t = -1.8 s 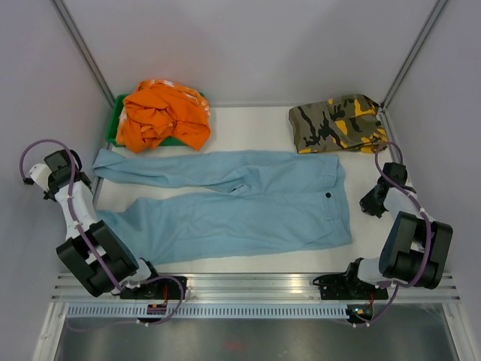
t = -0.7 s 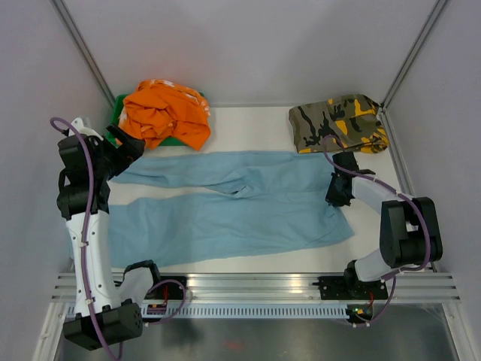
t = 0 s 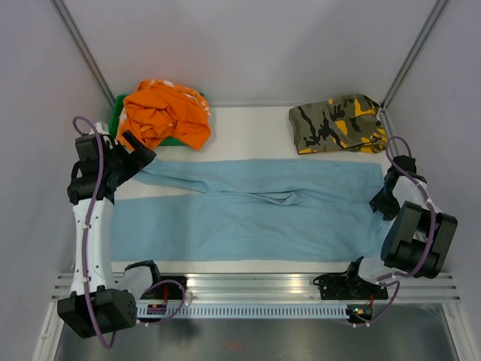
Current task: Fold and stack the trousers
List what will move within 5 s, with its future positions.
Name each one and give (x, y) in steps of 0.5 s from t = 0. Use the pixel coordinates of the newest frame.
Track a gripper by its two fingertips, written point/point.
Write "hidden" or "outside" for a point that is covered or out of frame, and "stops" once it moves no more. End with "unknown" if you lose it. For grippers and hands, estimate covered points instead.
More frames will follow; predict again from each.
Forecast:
robot's left gripper: (134, 169)/(154, 153) (123, 182)/(139, 162) (115, 191)/(129, 170) (117, 191)/(131, 172) (131, 179)/(140, 166) (139, 161)/(139, 161) (139, 140)/(139, 140) (142, 179)/(155, 160) (141, 173)/(148, 163) (142, 189)/(149, 178) (143, 182)/(143, 182)
robot's right gripper: (375, 211)/(384, 218) (376, 150)/(395, 162) (370, 172)/(382, 180) (376, 171)/(376, 171) (375, 166)/(375, 166) (374, 167)/(374, 167) (373, 167)/(373, 167) (372, 167)/(372, 167) (367, 168)/(367, 168) stops

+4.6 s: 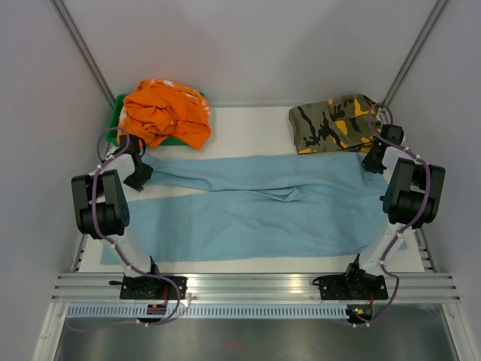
robot's left gripper: (142, 188)/(148, 178) (141, 184)/(141, 184) (128, 193)/(128, 193) (121, 193)/(132, 177) (138, 174)/(138, 174) (143, 177)/(143, 177) (145, 163)/(145, 163) (126, 159)/(142, 141) (150, 224)/(156, 212) (162, 227)/(162, 227) (159, 234)/(159, 234)
robot's right gripper: (366, 169)/(366, 169) (366, 170)/(366, 170) (367, 174)/(367, 174) (362, 174)/(367, 176) (342, 153)/(349, 155) (338, 174)/(343, 176) (339, 166)/(344, 168) (337, 157)/(360, 166) (340, 197)/(357, 209) (345, 218)/(345, 218) (344, 225)/(344, 225)

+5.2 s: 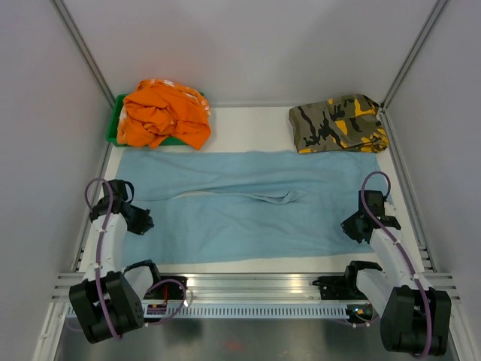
robot's left gripper: (152, 225)/(152, 225) (171, 192)/(171, 192) (205, 211)/(205, 211) (204, 218)/(204, 218) (197, 231)/(197, 231) (199, 185)/(199, 185) (176, 178)/(176, 178) (161, 177)/(161, 177) (156, 173)/(156, 173) (148, 170)/(148, 170) (140, 164)/(140, 164)
robot's right gripper: (344, 230)/(344, 230) (331, 187)/(331, 187) (304, 212)/(304, 212) (303, 216)/(303, 216) (306, 231)/(306, 231) (299, 187)/(299, 187) (293, 187)/(293, 187) (296, 195)/(296, 195) (296, 199)/(296, 199) (297, 203)/(297, 203) (288, 165)/(304, 166)

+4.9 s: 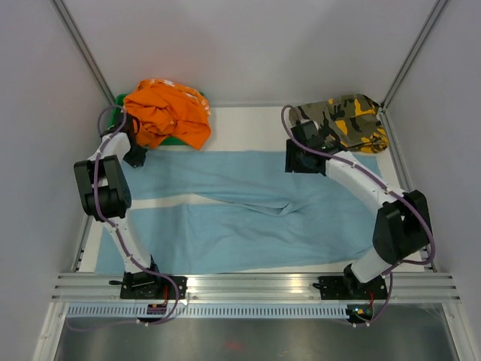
robot's left gripper: (141, 165)/(141, 165) (121, 163)/(138, 142) (138, 193)/(153, 172) (146, 196)/(163, 176) (145, 200)/(161, 180) (143, 202)/(160, 181) (143, 212)/(155, 190) (133, 238)/(135, 216) (118, 263)/(112, 246) (106, 272)/(101, 256) (105, 279)/(99, 257)
robot's right gripper: (288, 169)/(301, 170) (353, 161)/(374, 178) (388, 213)/(398, 240) (376, 233)/(382, 258) (377, 237)/(382, 259) (377, 238)/(382, 260) (378, 242)/(378, 242) stops

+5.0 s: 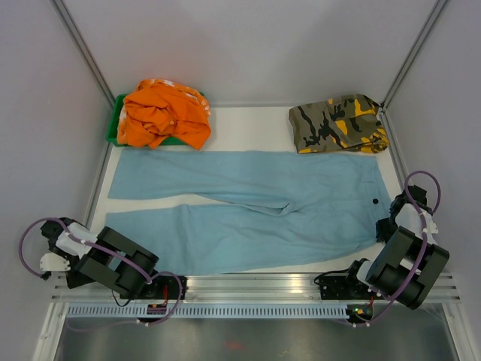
light blue trousers: (247, 213) (247, 213) (245, 214) (245, 213) (246, 211) (245, 205) (244, 199) (245, 191) (246, 183) (245, 178) (246, 176)
robot's left gripper: (105, 280)/(99, 257) (106, 277)/(100, 258) (101, 273)/(99, 265) (99, 265)/(99, 265) (101, 260)/(101, 260) (103, 250)/(103, 250) (96, 244)/(96, 244) (93, 232)/(93, 232) (90, 192)/(90, 192) (91, 165)/(91, 165) (102, 154)/(102, 154)
robot's right gripper: (377, 241)/(377, 241) (378, 240)/(378, 240) (378, 240)/(378, 240) (378, 240)/(378, 240) (377, 239)/(377, 239) (379, 225)/(379, 225) (379, 217)/(379, 217) (378, 201)/(378, 201) (379, 185)/(379, 185) (365, 158)/(365, 158) (363, 149)/(363, 149)

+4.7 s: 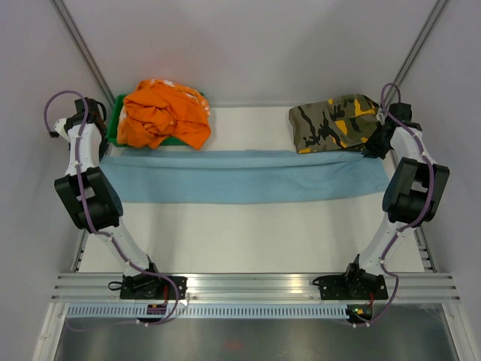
robot's left gripper: (97, 160)/(97, 160) (106, 159)/(106, 158) (86, 148)/(101, 128) (138, 172)/(138, 172) (155, 174)/(155, 174) (152, 166)/(158, 160) (117, 206)/(125, 189) (122, 193)/(123, 192) (115, 189)/(115, 189) (102, 178)/(102, 178) (133, 141)/(133, 141)
robot's right gripper: (365, 155)/(365, 155) (359, 149)/(369, 155) (359, 122)/(379, 131) (340, 167)/(342, 167) (336, 143)/(337, 143) (330, 143)/(339, 146) (325, 166)/(337, 170) (324, 166)/(336, 171) (294, 186)/(301, 186) (291, 199)/(292, 199) (255, 176)/(267, 176)

